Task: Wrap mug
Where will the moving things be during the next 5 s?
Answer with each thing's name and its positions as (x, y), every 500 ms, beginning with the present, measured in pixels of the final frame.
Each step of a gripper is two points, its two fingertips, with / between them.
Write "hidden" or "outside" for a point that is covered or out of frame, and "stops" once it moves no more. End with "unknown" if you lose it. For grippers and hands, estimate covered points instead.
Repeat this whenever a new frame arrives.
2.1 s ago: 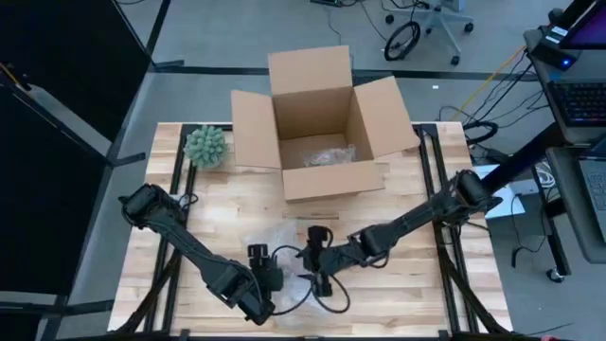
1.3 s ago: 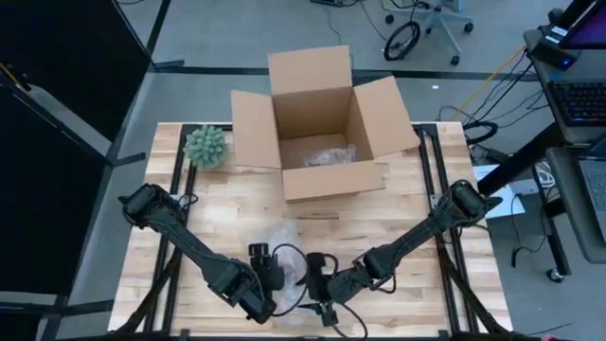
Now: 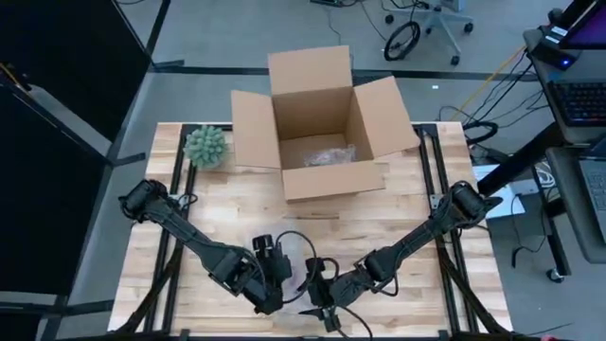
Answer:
left gripper: (270, 282)/(267, 265) (268, 278)/(267, 266) (278, 274)/(277, 269) (283, 273)/(282, 267) (287, 273)/(286, 265) (290, 272)/(287, 258) (295, 274)/(293, 258) (295, 275)/(294, 259) (293, 276)/(294, 260) stops
right gripper: (296, 290)/(298, 314) (296, 290)/(298, 313) (295, 290)/(298, 312) (291, 285)/(295, 305) (287, 280)/(292, 299) (285, 277)/(291, 295) (286, 277)/(291, 295) (291, 278)/(296, 296) (303, 283)/(309, 299) (306, 284)/(311, 298) (302, 284)/(306, 294)

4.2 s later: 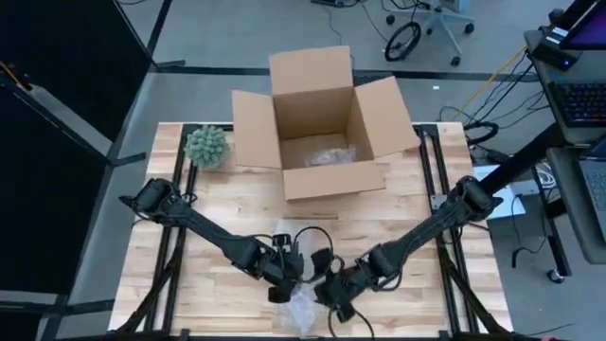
clear bubble wrap: (293, 277) (291, 277) (289, 278) (289, 279) (289, 279) (290, 278) (290, 277) (294, 274) (304, 271) (310, 268) (309, 266)
pink mug: hidden hidden hidden hidden hidden hidden (287, 271) (290, 271) (300, 269) (306, 267) (305, 266)
left gripper: (293, 277)/(294, 260) (291, 278)/(293, 262) (289, 279)/(291, 263) (287, 278)/(290, 262) (287, 276)/(289, 258) (280, 272)/(281, 252) (271, 274)/(270, 256) (276, 288)/(274, 271) (289, 282)/(288, 265) (298, 278)/(297, 261) (293, 275)/(292, 258)
right gripper: (308, 284)/(314, 300) (304, 284)/(309, 296) (301, 284)/(304, 292) (298, 285)/(301, 290) (296, 284)/(299, 288) (293, 281)/(296, 285) (291, 277)/(294, 281) (292, 274)/(295, 277) (299, 272)/(301, 275) stops

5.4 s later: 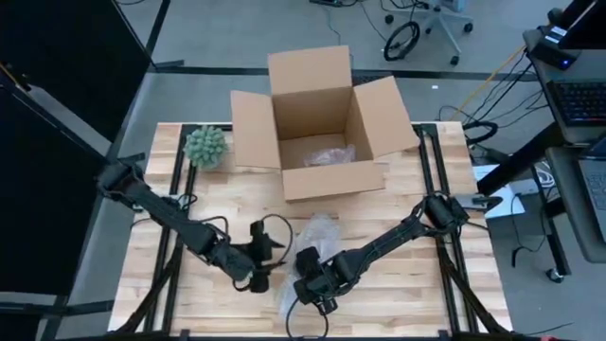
left gripper: (287, 262)/(285, 246) (304, 267)/(302, 252) (309, 268)/(307, 253) (309, 268)/(307, 253) (308, 268)/(306, 253) (306, 271)/(304, 254) (300, 279)/(300, 262) (307, 277)/(306, 260) stops
right gripper: (297, 270)/(300, 274) (297, 270)/(300, 274) (297, 270)/(300, 274) (296, 265)/(298, 272) (297, 260)/(298, 271) (294, 263)/(295, 274) (294, 263)/(294, 275) (296, 261)/(297, 274) (309, 266)/(312, 279) (322, 276)/(326, 286) (314, 274)/(317, 284)

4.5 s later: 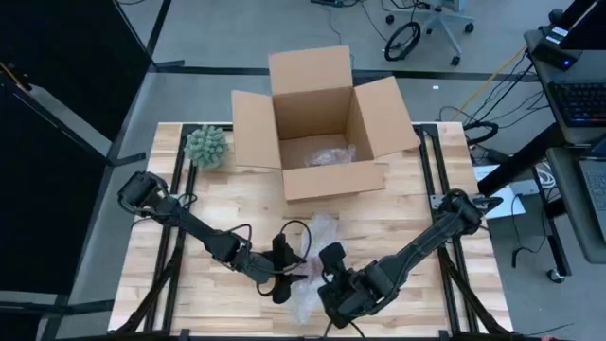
right gripper: (322, 276)/(326, 286) (314, 274)/(317, 284) (305, 273)/(309, 282) (301, 272)/(304, 280) (302, 271)/(305, 278) (303, 271)/(306, 276) (301, 269)/(303, 274) (298, 267)/(300, 272) (296, 264)/(298, 270) (303, 263)/(305, 274) (307, 267)/(310, 280)

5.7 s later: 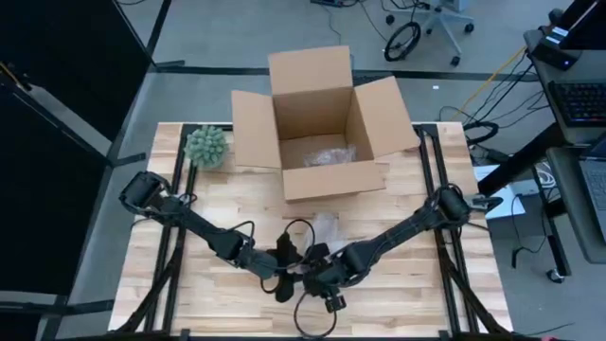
clear bubble wrap: (314, 265) (314, 265) (315, 265) (317, 266) (319, 268) (321, 270) (319, 271) (319, 272) (320, 272) (316, 279) (315, 280)
left gripper: (311, 276)/(310, 260) (311, 276)/(310, 260) (308, 281)/(308, 266) (307, 269)/(306, 254) (308, 260)/(306, 246) (311, 266)/(311, 252) (311, 270)/(312, 257) (310, 271)/(312, 257) (308, 272)/(310, 257) (304, 274)/(307, 260) (303, 275)/(306, 260)
right gripper: (296, 270)/(301, 283) (302, 269)/(306, 281) (315, 260)/(318, 274) (315, 262)/(318, 275) (317, 265)/(319, 278) (318, 268)/(321, 280) (317, 271)/(321, 283) (317, 278)/(321, 288) stops

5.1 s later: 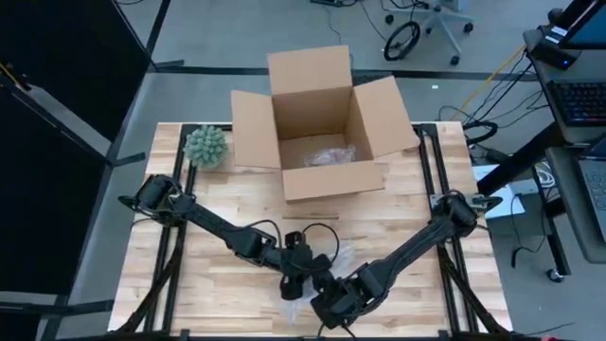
clear bubble wrap: (315, 280) (312, 278) (310, 279) (307, 279) (305, 277) (303, 273) (301, 269) stops
left gripper: (303, 275)/(306, 260) (297, 274)/(300, 260) (293, 273)/(296, 259) (290, 273)/(292, 259) (287, 272)/(289, 258) (285, 272)/(286, 257) (281, 272)/(281, 256) (282, 274)/(281, 257) (288, 275)/(287, 260) stops
right gripper: (315, 281)/(319, 290) (311, 281)/(314, 290) (307, 281)/(311, 289) (303, 280)/(307, 289) (299, 277)/(302, 285) (294, 273)/(298, 281) (289, 269)/(293, 277) (286, 266)/(290, 275) (286, 266)/(290, 275) (288, 266)/(292, 275) (291, 265)/(295, 277)

